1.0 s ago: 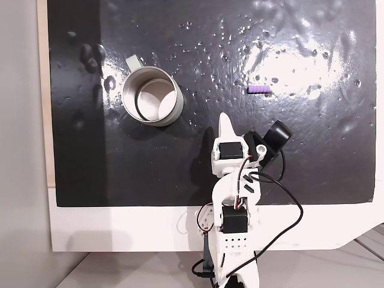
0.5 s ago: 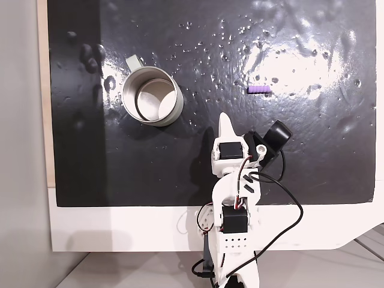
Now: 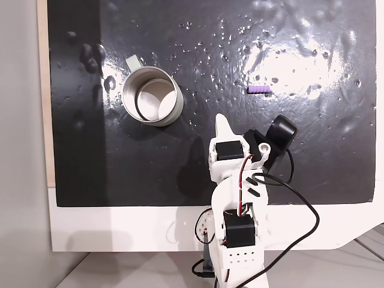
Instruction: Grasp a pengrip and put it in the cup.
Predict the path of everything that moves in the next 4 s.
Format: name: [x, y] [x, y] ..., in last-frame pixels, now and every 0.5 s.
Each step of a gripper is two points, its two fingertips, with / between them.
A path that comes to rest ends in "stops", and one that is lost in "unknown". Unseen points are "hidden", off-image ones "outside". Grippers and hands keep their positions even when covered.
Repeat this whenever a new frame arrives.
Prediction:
purple pen grip: [259, 89] [259, 89] [259, 89] [259, 89] [259, 89] [263, 90] [268, 91] hidden hidden
gripper: [221, 115]/[221, 115] [252, 102]/[253, 98] [273, 93]/[275, 77] [273, 93]/[274, 79] [269, 93]/[270, 80] [265, 92]/[265, 84] [269, 90]/[269, 89] [281, 87]/[281, 86] [191, 77]/[190, 76]

